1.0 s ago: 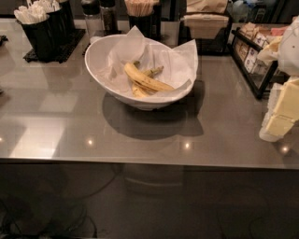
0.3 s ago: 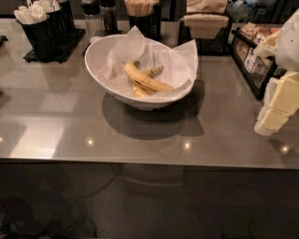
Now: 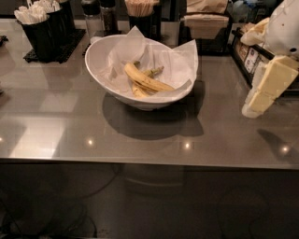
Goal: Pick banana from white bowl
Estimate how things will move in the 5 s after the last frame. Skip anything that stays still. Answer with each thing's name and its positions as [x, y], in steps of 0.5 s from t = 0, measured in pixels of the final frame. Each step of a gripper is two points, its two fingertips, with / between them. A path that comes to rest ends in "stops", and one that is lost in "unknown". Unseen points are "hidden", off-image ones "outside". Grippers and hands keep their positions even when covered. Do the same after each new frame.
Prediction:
robot gripper: [249, 114]/[242, 40] [230, 95]/[222, 28] [227, 92]/[222, 25] [200, 85]/[199, 29] [183, 83]/[181, 35] [180, 80]/[180, 35] [174, 76]/[174, 34] [168, 71]/[168, 36] [163, 70]/[164, 42] [157, 81]/[160, 55] [152, 90]/[152, 70]

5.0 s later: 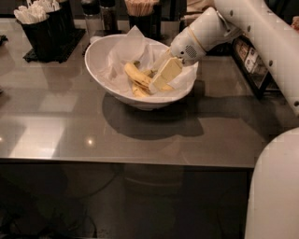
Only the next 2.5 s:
robot gripper: [152, 90]/[152, 70] [150, 91]/[152, 72] [150, 91]/[152, 74] [150, 91]/[153, 76] [150, 91]/[153, 77] [153, 88]/[155, 76]

